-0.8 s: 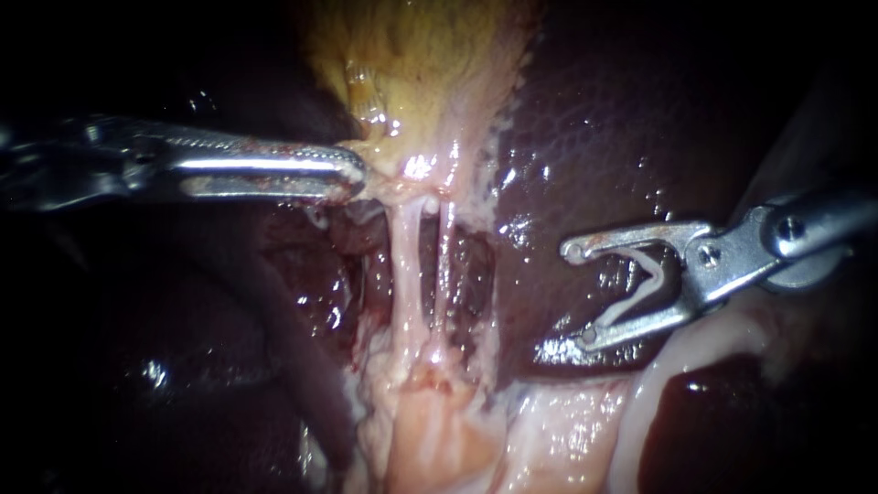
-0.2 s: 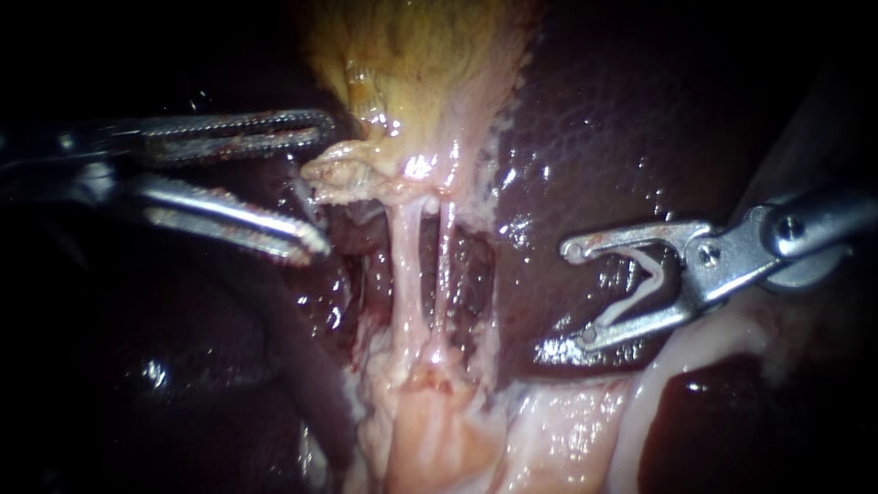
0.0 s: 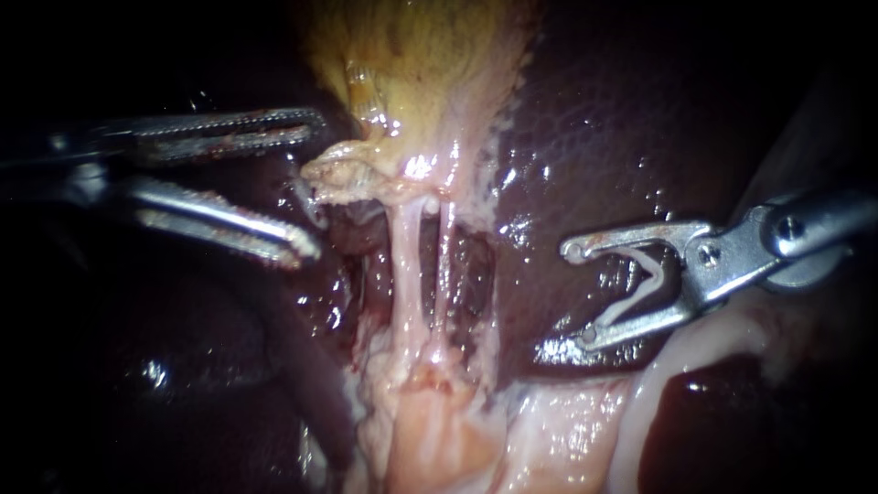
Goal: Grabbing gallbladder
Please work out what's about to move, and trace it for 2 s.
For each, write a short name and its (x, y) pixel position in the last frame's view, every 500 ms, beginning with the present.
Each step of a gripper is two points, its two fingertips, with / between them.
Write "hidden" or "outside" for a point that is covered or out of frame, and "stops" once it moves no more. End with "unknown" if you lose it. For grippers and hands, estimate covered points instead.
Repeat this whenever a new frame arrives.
left gripper: (322, 122)/(317, 254) (294, 132)/(289, 254) (342, 127)/(337, 237) (378, 149)/(378, 199) (378, 177)/(379, 191)

